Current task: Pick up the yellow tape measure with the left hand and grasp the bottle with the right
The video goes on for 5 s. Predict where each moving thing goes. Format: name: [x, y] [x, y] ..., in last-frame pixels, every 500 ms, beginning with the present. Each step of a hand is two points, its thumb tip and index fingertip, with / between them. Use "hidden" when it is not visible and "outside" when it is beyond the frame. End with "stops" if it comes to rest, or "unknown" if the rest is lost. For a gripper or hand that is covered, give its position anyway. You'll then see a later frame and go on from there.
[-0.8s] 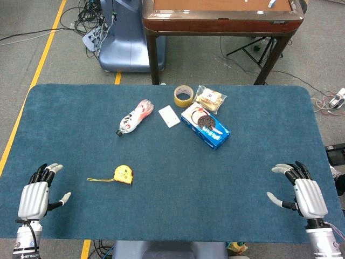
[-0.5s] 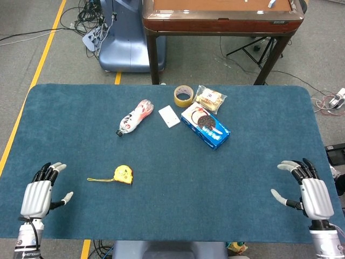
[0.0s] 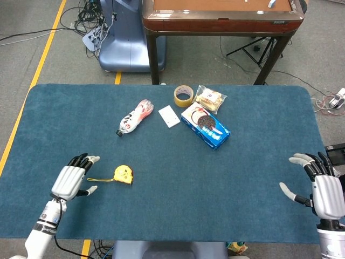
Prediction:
yellow tape measure: [123, 175] [123, 175] [123, 175] [124, 173] [125, 171] [126, 166] [129, 159] [131, 156] [129, 155] stops
left robot hand: [97, 187]/[100, 158] [113, 184]/[120, 158] [120, 184]/[127, 162] [122, 182]/[127, 162] [124, 180]/[127, 161] [126, 175]/[126, 155] [129, 169]/[128, 148] [132, 166]/[129, 145] [129, 165]/[127, 144] stops
right robot hand: [280, 183]/[289, 159] [283, 183]/[293, 160] [286, 185]/[296, 162] [287, 185]/[297, 162] [282, 183]/[291, 159] [237, 173]/[241, 145] [179, 166]/[178, 133] [146, 163]/[140, 129] [137, 162]/[132, 129] [135, 161]/[131, 127] [134, 159]/[130, 125]

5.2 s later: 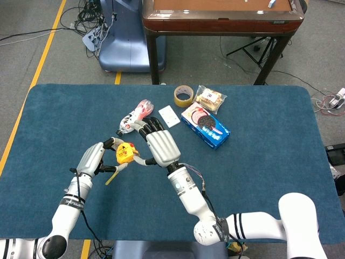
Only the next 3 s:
yellow tape measure: [126, 153] [123, 153] [123, 152] [123, 151] [121, 151] [119, 153] [118, 158]
left robot hand: [127, 164]/[123, 142] [125, 163]/[121, 142] [125, 162]/[121, 142] [124, 161]/[120, 141] [122, 161]/[119, 142] [119, 164]/[116, 145] [116, 168]/[114, 149]
right robot hand: [134, 157]/[130, 125] [135, 146]/[136, 119] [135, 145]/[137, 141] [134, 146]/[139, 145] [137, 144]/[141, 144] [147, 141]/[152, 141] [168, 138]/[172, 138]

